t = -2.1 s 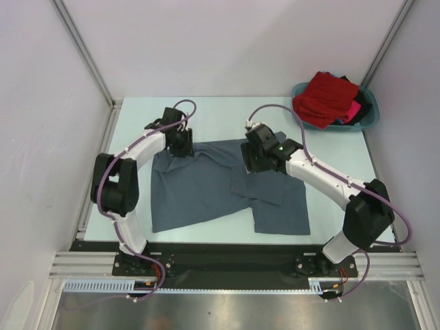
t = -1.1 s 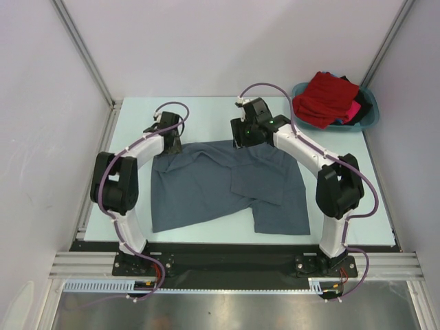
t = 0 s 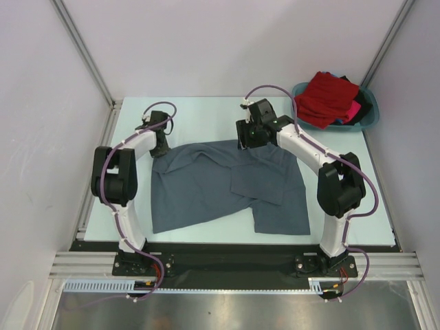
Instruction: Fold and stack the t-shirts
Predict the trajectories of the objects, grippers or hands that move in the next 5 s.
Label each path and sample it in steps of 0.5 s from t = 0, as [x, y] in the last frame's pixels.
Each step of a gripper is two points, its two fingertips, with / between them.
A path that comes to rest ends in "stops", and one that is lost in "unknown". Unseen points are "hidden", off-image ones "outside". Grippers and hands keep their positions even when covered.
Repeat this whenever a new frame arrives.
robot's left gripper: [159, 155]/[159, 155] [142, 152]/[144, 151] [133, 159]/[145, 153] [141, 155]/[152, 148] [144, 154]/[155, 148] [144, 153]/[155, 147] [144, 153]/[155, 148] [148, 152]/[158, 146] [189, 143]/[199, 141] [204, 153]/[213, 152] [204, 154]/[213, 153]
robot's right gripper: [239, 148]/[250, 145] [239, 150]/[249, 148] [223, 151]/[232, 149] [194, 154]/[202, 152] [192, 158]/[199, 156] [199, 163]/[199, 163] [202, 169]/[202, 169] [202, 172]/[211, 166] [253, 155]/[267, 154] [255, 154]/[267, 154] [253, 136]/[264, 138]

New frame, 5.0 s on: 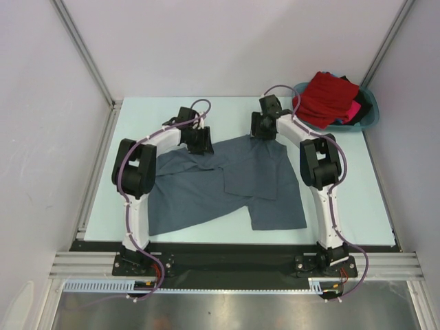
grey-blue t-shirt: [225, 181] [228, 176] [235, 170] [235, 170] [235, 170] [235, 170] [232, 171] stops
robot's left gripper: [204, 154]/[213, 153] [188, 153]/[203, 153] [166, 160]/[187, 157] [160, 155]/[181, 151] [158, 149]/[172, 144] [165, 150]/[165, 150] [129, 154]/[136, 149] [149, 147]/[158, 142] [159, 152]/[166, 149] [151, 152]/[158, 150] [154, 153]/[157, 153]
robot's right gripper: [253, 138]/[264, 139] [256, 125]/[267, 128] [273, 121]/[282, 125] [271, 124]/[281, 126] [269, 128]/[279, 130] stops

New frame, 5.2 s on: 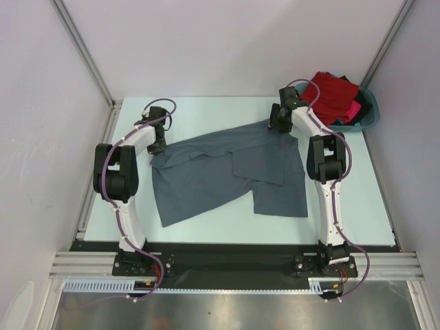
robot's left gripper: [156, 153]/[156, 153] [153, 147]/[153, 147] [142, 148]/[142, 148] [128, 150]/[128, 150] [133, 154]/[145, 146] [165, 169]/[178, 164] [150, 176]/[161, 170] [150, 176]/[161, 171] [157, 172]/[157, 172] [139, 169]/[142, 167] [127, 174]/[146, 161]

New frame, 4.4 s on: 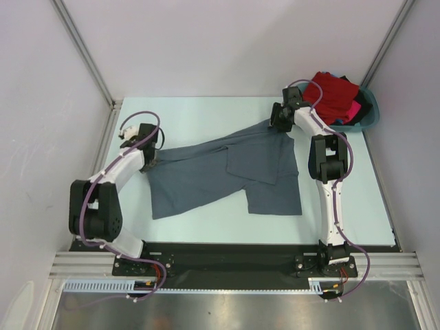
robot's left gripper: [144, 168]/[144, 168] [125, 177]/[144, 164] [141, 143]/[160, 133] [148, 161]/[164, 149] [160, 160]/[162, 157] [150, 137]/[150, 137] [117, 141]/[133, 131] [130, 135]/[148, 124] [147, 149]/[163, 139] [155, 146]/[155, 146] [121, 112]/[142, 104]

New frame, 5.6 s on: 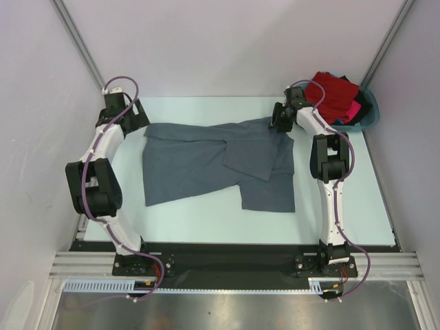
robot's left gripper: [126, 130]/[146, 122] [159, 139]/[174, 131] [173, 151]/[189, 144] [194, 161]/[211, 157] [192, 168]/[209, 164] [190, 168]/[208, 164] [183, 166]/[202, 162] [162, 181]/[183, 175] [147, 198]/[168, 188] [143, 209]/[164, 198] [144, 210]/[164, 199]
robot's right gripper: [270, 128]/[278, 131] [271, 129]/[280, 131] [274, 112]/[286, 114] [275, 148]/[284, 152] [273, 146]/[281, 150] [271, 143]/[278, 147] [276, 145]/[285, 148] [286, 158]/[296, 162] [288, 178]/[299, 183] [288, 192]/[298, 197] [288, 199]/[298, 204]

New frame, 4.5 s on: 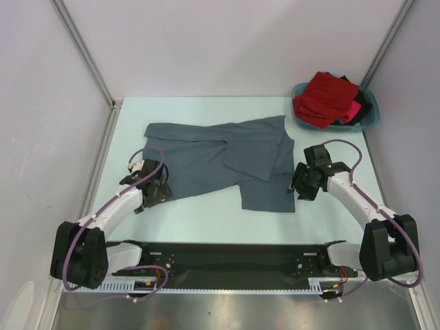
robot's left gripper: [143, 208]/[164, 197] [144, 211]/[164, 199] [148, 205]/[166, 195] [153, 203]/[167, 195] [162, 201]/[162, 201] [161, 199]/[162, 198] [161, 195]/[171, 189] [182, 163]/[191, 157] [199, 143]/[207, 138] [185, 153]/[196, 149] [188, 154]/[199, 150]
robot's right gripper: [288, 192]/[298, 197] [288, 199]/[298, 204] [288, 202]/[297, 207] [288, 202]/[292, 204] [286, 204]/[286, 204] [286, 205]/[286, 205] [285, 187]/[297, 191] [280, 156]/[287, 159] [276, 138]/[283, 142] [282, 147]/[290, 150] [281, 150]/[289, 153]

